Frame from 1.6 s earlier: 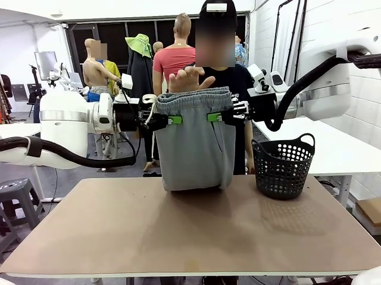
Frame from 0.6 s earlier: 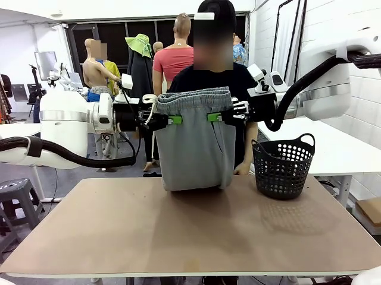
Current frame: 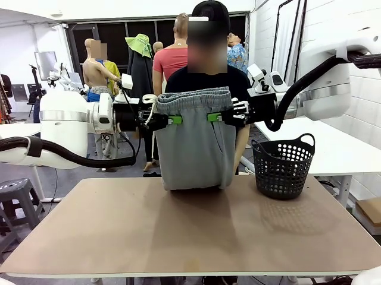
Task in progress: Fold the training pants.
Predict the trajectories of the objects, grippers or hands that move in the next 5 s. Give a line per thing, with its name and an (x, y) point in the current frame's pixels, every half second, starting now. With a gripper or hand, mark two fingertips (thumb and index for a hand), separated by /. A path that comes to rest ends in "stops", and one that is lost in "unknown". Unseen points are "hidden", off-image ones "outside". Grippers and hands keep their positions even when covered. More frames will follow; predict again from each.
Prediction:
hand on the left: (182, 173)/(179, 180) (181, 171)/(179, 178) (181, 169)/(179, 176) (181, 166)/(179, 173) (182, 156)/(179, 163) (180, 136)/(178, 142) (180, 126)/(177, 132) (179, 123)/(177, 128) (179, 120)/(177, 124) (178, 116)/(176, 120) (178, 109)/(176, 112)
hand on the right: (219, 175)/(220, 182) (218, 172)/(219, 180) (217, 170)/(218, 177) (217, 166)/(218, 173) (217, 157)/(218, 164) (217, 134)/(218, 140) (218, 123)/(220, 128) (219, 120)/(220, 124) (219, 117)/(221, 121) (220, 114)/(222, 117) (221, 106)/(223, 107)

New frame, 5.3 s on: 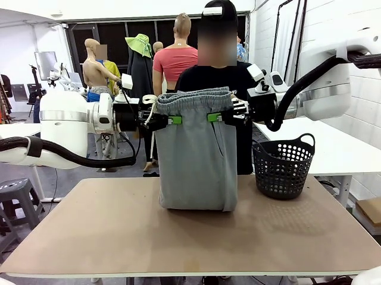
gray training pants: (196, 150) (197, 152) (197, 160) (198, 165) stops
hand on the left: (178, 103)/(176, 106) (177, 93)/(174, 91) (172, 91)/(168, 91) (169, 92)/(165, 91) (195, 93)/(192, 85) (199, 101)/(195, 106) (198, 102)/(193, 109) (197, 100)/(193, 107) stops
hand on the right: (220, 99)/(223, 99) (213, 88)/(215, 87) (208, 88)/(211, 87) (205, 91)/(210, 98) (202, 94)/(204, 105) (202, 102)/(207, 108) (213, 119)/(218, 124) (227, 137)/(230, 144) (237, 149)/(239, 157) (243, 157)/(245, 165) (249, 165)/(252, 173)

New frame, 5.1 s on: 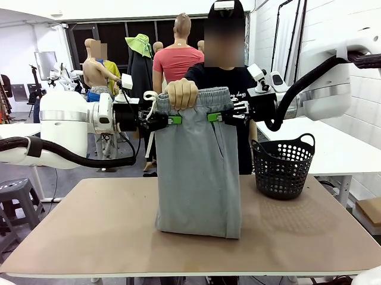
hand on the left: (196, 100)/(192, 106) (196, 100)/(191, 107) (196, 99)/(191, 106) (194, 99)/(190, 106) (196, 100)/(191, 107) (197, 100)/(192, 107) (198, 101)/(193, 107) (200, 101)/(194, 108) (202, 102)/(196, 108) (203, 103)/(197, 109) (204, 104)/(198, 111)
robot's left gripper: (182, 119)/(182, 119) (182, 122)/(181, 118) (179, 123)/(178, 115) (172, 126)/(171, 116) (164, 126)/(163, 116) (155, 128)/(153, 118) (152, 126)/(149, 117) (151, 127)/(148, 118) (155, 130)/(152, 121) (163, 130)/(162, 121) (166, 133)/(167, 123)
robot's right gripper: (207, 117)/(207, 118) (207, 115)/(208, 120) (209, 111)/(212, 122) (211, 112)/(213, 123) (214, 114)/(216, 125) (223, 115)/(224, 125) (231, 113)/(230, 124) (232, 112)/(229, 122) (229, 115)/(227, 123) (228, 119)/(227, 126) (227, 124)/(230, 130)

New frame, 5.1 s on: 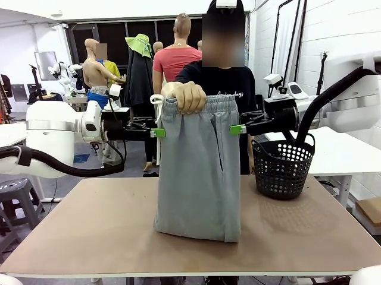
hand on the left: (204, 104)/(198, 111) (205, 104)/(199, 111) (204, 104)/(198, 111) (205, 103)/(199, 111) (206, 104)/(200, 111) (207, 103)/(201, 110) (208, 102)/(202, 109) (207, 102)/(202, 109) (206, 102)/(200, 109) (205, 105)/(199, 113) (210, 99)/(208, 101)
robot's left gripper: (166, 134)/(168, 124) (165, 133)/(168, 123) (167, 134)/(170, 123) (171, 135)/(176, 125) (177, 132)/(182, 123) (188, 132)/(191, 126) (190, 128)/(191, 122) (192, 123)/(190, 120) (191, 119)/(190, 118) (189, 124)/(189, 123) (189, 125)/(188, 124)
robot's right gripper: (227, 124)/(229, 131) (224, 128)/(227, 134) (222, 125)/(225, 133) (216, 121)/(218, 130) (208, 123)/(211, 131) (209, 117)/(210, 125) (211, 117)/(211, 124) (210, 118)/(209, 123) (211, 118)/(211, 119) (209, 123)/(209, 124) (210, 124)/(210, 125)

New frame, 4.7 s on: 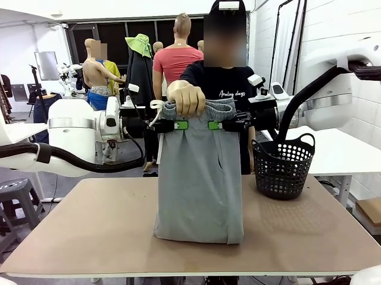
gray training pants: (199, 172) (199, 172) (199, 172) (199, 172) (199, 172) (199, 172) (199, 172) (199, 172) (197, 165) (195, 157) (193, 149)
black perforated basket: (283, 168) (283, 168) (283, 168) (283, 168) (283, 168) (283, 168) (283, 168) (283, 168) (286, 156) (289, 140) (295, 131)
hand on the left: (204, 106)/(199, 115) (213, 94)/(213, 91) (215, 100)/(214, 98) (199, 157)/(195, 167) (196, 166)/(193, 176) (207, 160)/(207, 170) (225, 152)/(229, 163) (248, 143)/(257, 155) (267, 133)/(277, 143) (285, 123)/(294, 130) (300, 117)/(309, 123)
hand on the right: (252, 170)/(255, 176) (253, 170)/(256, 176) (255, 170)/(258, 176) (258, 170)/(261, 176) (258, 169)/(261, 176) (263, 160)/(267, 167) (275, 151)/(281, 158) (292, 141)/(300, 147) (292, 131)/(301, 135) (289, 119)/(299, 123) (288, 113)/(299, 116)
robot's left gripper: (188, 125)/(188, 124) (189, 125)/(188, 124) (189, 125)/(188, 124) (189, 125)/(188, 124) (189, 125)/(188, 124) (189, 125)/(188, 124) (189, 125)/(188, 124) (189, 125)/(188, 124) (189, 125)/(188, 124) (185, 111)/(185, 111) (183, 99)/(183, 99)
robot's right gripper: (208, 125)/(208, 126) (210, 124)/(210, 125) (210, 124)/(210, 125) (210, 124)/(210, 125) (210, 124)/(210, 125) (210, 124)/(210, 125) (210, 124)/(210, 125) (210, 124)/(210, 125) (210, 125)/(210, 125) (205, 109)/(205, 110) (202, 98)/(202, 99)

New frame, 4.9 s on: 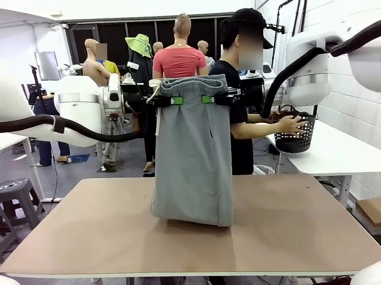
gray training pants: (193, 151) (193, 144) (194, 137) (194, 130) (188, 133) (187, 136) (186, 135) (186, 138) (186, 144) (186, 154) (187, 161)
black perforated basket: (294, 131) (300, 132) (306, 132) (312, 133) stops
hand on the left: (299, 117)/(308, 122) (303, 119)/(312, 124) (307, 121)/(316, 125) (311, 122)/(320, 127) (260, 166)/(261, 174) (253, 175)/(253, 184) (246, 177)/(246, 186) (238, 180)/(237, 190) (235, 181)/(234, 191) (234, 182)/(232, 192) outside
robot's left gripper: (183, 100)/(183, 99) (184, 101)/(184, 100) (185, 97)/(185, 97) (187, 89)/(186, 89) (179, 87)/(179, 87) (179, 93)/(178, 93) (179, 91)/(179, 91) (180, 92)/(179, 91) (179, 107)/(178, 107) (176, 125)/(176, 125) (177, 135)/(177, 135)
robot's right gripper: (202, 99)/(202, 99) (202, 100)/(202, 100) (199, 93)/(198, 93) (195, 85)/(195, 85) (193, 86)/(193, 87) (192, 92)/(192, 93) (193, 91)/(193, 92) (192, 92)/(192, 93) (190, 109)/(190, 110) (193, 125)/(193, 125) (194, 134)/(194, 134)

